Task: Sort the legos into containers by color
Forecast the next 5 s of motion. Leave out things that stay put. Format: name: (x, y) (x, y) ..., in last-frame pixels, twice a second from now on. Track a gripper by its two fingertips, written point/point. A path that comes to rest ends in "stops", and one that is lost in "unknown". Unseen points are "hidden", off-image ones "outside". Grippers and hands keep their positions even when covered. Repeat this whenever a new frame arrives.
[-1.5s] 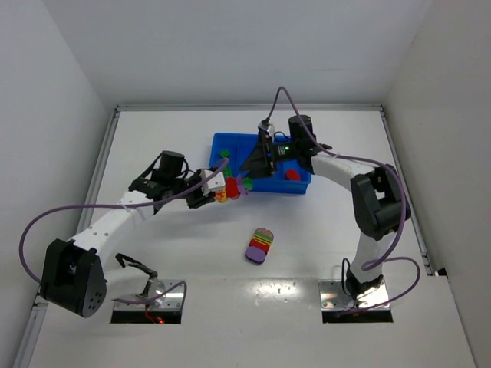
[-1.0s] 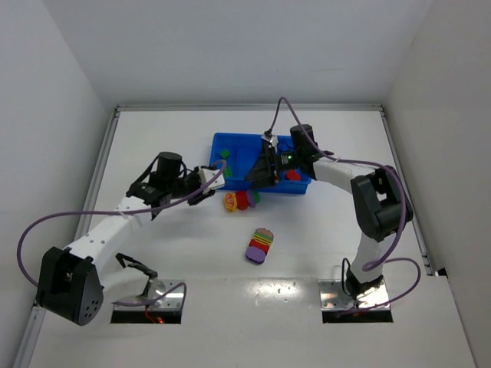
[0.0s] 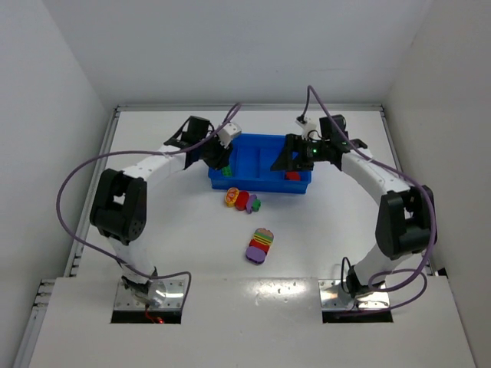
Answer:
green lego brick: (256, 205) (256, 205) (256, 205) (256, 205) (256, 205) (256, 205) (256, 205) (255, 205) (250, 204) (248, 189) (249, 187)
purple lego piece: (251, 203) (251, 203) (251, 203) (251, 203) (251, 203) (251, 203) (251, 203) (249, 203) (244, 204) (242, 192) (243, 189)
red rounded lego: (245, 202) (245, 202) (245, 202) (245, 202) (245, 202) (245, 202) (245, 202) (243, 202) (238, 203) (236, 193) (236, 191)
red rounded lego: (239, 199) (239, 199) (239, 199) (239, 199) (239, 199) (239, 199) (239, 199) (238, 200) (232, 203) (231, 195) (232, 192)
robot's left gripper: (222, 157)/(228, 163) (216, 154)/(229, 166) (206, 188)/(208, 202) (222, 205)/(216, 224) (235, 199)/(226, 217) (241, 192)/(233, 209) (244, 191)/(235, 209) (244, 191)/(236, 206) (236, 197)/(230, 213) (227, 184)/(229, 202) (226, 182)/(230, 200)
robot's right gripper: (271, 168)/(285, 169) (276, 167)/(290, 168) (276, 173)/(290, 171) (282, 182)/(297, 177) (289, 182)/(304, 176) (291, 182)/(306, 176) (293, 183)/(308, 178) (293, 183)/(308, 178) (292, 184)/(307, 179) (267, 186)/(277, 188) (248, 182)/(255, 189)

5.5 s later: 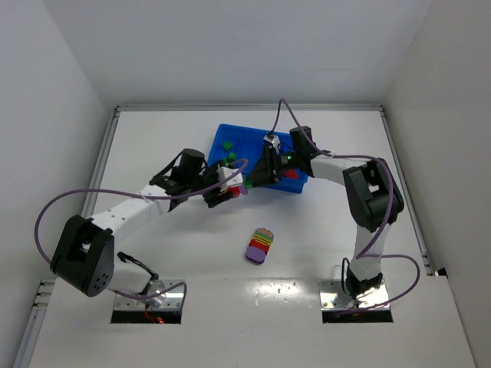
green lego brick: (248, 184) (247, 184) (251, 181) (254, 164) (239, 142) (225, 145) (223, 151) (221, 157) (219, 162) stops
purple lego piece: (242, 186) (241, 187) (239, 189) (233, 193) (227, 191) (223, 189) (223, 189) (223, 189) (222, 188) (222, 184) (226, 177)
red rounded lego: (236, 189) (234, 189) (232, 192) (226, 195) (221, 194) (217, 192) (216, 191) (216, 191) (216, 190) (216, 186) (215, 184)
red rounded lego: (231, 190) (230, 190) (227, 193) (222, 197) (217, 195) (212, 193) (212, 193) (211, 193) (211, 192) hidden hidden
robot's left gripper: (226, 179)/(230, 198) (225, 179)/(229, 198) (224, 180)/(229, 199) (216, 188)/(221, 206) (209, 187)/(215, 205) (203, 184)/(211, 202) (203, 184)/(211, 202) (202, 185)/(210, 202) (203, 183)/(211, 201) (204, 177)/(212, 195) (202, 174)/(210, 192)
robot's right gripper: (246, 180)/(250, 185) (245, 180)/(247, 183) (249, 181)/(251, 184) (258, 173)/(260, 176) (233, 123)/(237, 123) (228, 147)/(233, 146) (220, 157)/(232, 156) (232, 162)/(236, 164) (223, 174)/(227, 177) (219, 180)/(222, 182) (220, 177)/(222, 179)

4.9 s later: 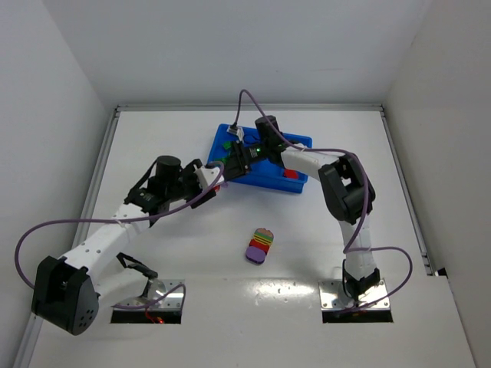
purple lego piece: (222, 181) (241, 157) (254, 153) (253, 146) (249, 148) (250, 147) (253, 150) hidden hidden hidden hidden
red rounded lego: (216, 183) (211, 189) (210, 191) (210, 190) (211, 188) (212, 188) (212, 187) (213, 183) (213, 181) (213, 180) (222, 167)
red rounded lego: hidden hidden hidden hidden hidden hidden hidden (209, 183) (209, 183) (209, 182) (218, 169)
robot's left gripper: (202, 174)/(210, 193) (196, 182)/(205, 200) (197, 185)/(205, 202) (197, 185)/(206, 203) (198, 183)/(206, 200) (198, 182)/(206, 199) (198, 180)/(207, 197) (199, 172)/(210, 190) stops
robot's right gripper: (219, 179)/(221, 180) (240, 156)/(242, 158) (254, 155)/(258, 156) (250, 143)/(255, 143) (245, 149)/(251, 149) (247, 149)/(253, 148) (236, 150)/(252, 147) (229, 168)/(234, 171) (213, 172)/(217, 175) (211, 177)/(213, 178) (217, 172)/(218, 174)

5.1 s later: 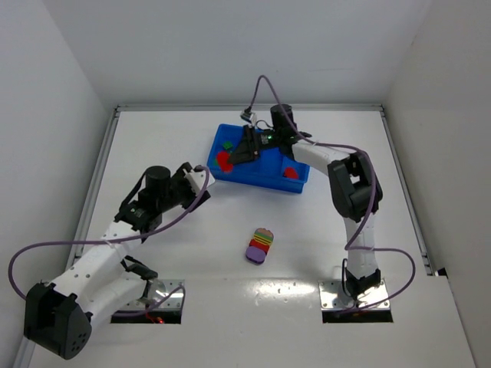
red rounded lego: (226, 161) (240, 156) (250, 158) (259, 158) (268, 156) (285, 148) (298, 142) (302, 142) (304, 142) (299, 143) (268, 148)
red rounded lego: (222, 163) (235, 157) (244, 158) (254, 158) (263, 157) (280, 148) (294, 142) (298, 142) (299, 142) (294, 143) (263, 148)
orange-yellow patterned lego: hidden hidden (208, 219) (217, 208) (234, 177) (246, 158) (263, 148) (271, 153) (274, 158) stops
robot's left gripper: (196, 176)/(207, 193) (199, 182)/(208, 200) (210, 204)/(216, 220) (211, 208)/(218, 222) (237, 158)/(243, 172) (243, 146)/(253, 156) (262, 137)/(272, 147) (270, 141)/(279, 152) (273, 132)/(287, 147) (243, 115)/(258, 128) (241, 148)/(247, 159)
robot's right gripper: (227, 162)/(228, 164) (237, 158)/(238, 160) (250, 159)/(252, 161) (258, 159)/(261, 160) (267, 159)/(270, 160) (285, 148)/(288, 150) (299, 143)/(302, 145) (304, 143)/(307, 145) (305, 143)/(308, 146) (302, 143)/(305, 145) (269, 149)/(271, 151)

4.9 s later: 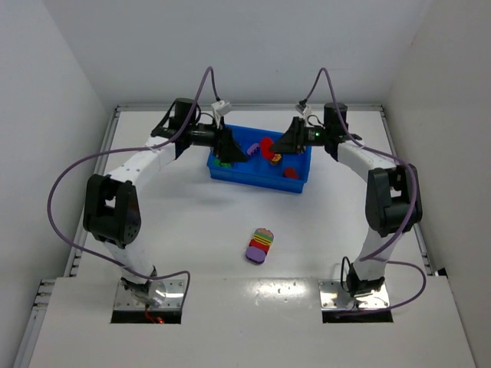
red rounded lego: (269, 148) (262, 149) (258, 151) (260, 147) (287, 127) (299, 147) (298, 156) (294, 163) (292, 167) stops
red rounded lego: (264, 148) (257, 149) (252, 151) (248, 153) (234, 172) (229, 153) (253, 148) (282, 145) (297, 154) stops
robot's left gripper: (241, 148)/(247, 159) (247, 148)/(250, 157) (250, 149)/(252, 154) (250, 149)/(251, 152) (228, 168)/(231, 171) (221, 146)/(228, 152) (245, 142)/(252, 147) (289, 136)/(295, 141) (289, 141)/(302, 150) (257, 110)/(272, 116) (177, 125)/(197, 131)
robot's right gripper: (270, 149)/(272, 150) (261, 151)/(262, 153) (257, 153)/(258, 155) (257, 150)/(258, 151) (286, 128)/(288, 129) (298, 150)/(305, 150) (291, 155)/(310, 152) (325, 131)/(349, 132) (331, 142)/(355, 143) (310, 178)/(322, 162) (297, 230)/(280, 209)

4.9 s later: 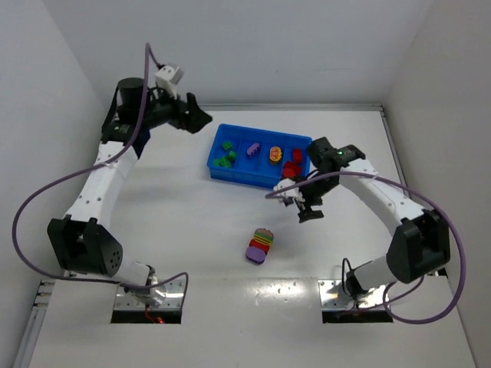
striped multicolor lego stack with purple end: (259, 246) (259, 246) (259, 246) (259, 246) (259, 246) (258, 245) (250, 228) (236, 205) (220, 194) (215, 192) (215, 193)
robot's left gripper: (192, 107)/(212, 117) (146, 147)/(168, 149) (140, 156)/(162, 158) (142, 158)/(164, 159) (143, 158)/(164, 160) (154, 168)/(173, 170) (178, 187)/(191, 190) (194, 202)/(198, 200) (197, 197)/(200, 196) (197, 193)/(199, 193) (194, 192)/(196, 192)
robot's right gripper: (300, 221)/(288, 199) (283, 238)/(260, 223) (277, 241)/(254, 230) (277, 242)/(254, 231) (274, 242)/(257, 234) (273, 243)/(258, 233) (265, 232)/(257, 216) (248, 210)/(249, 192) (229, 201)/(230, 182) (225, 201)/(227, 183) (226, 204)/(227, 186)

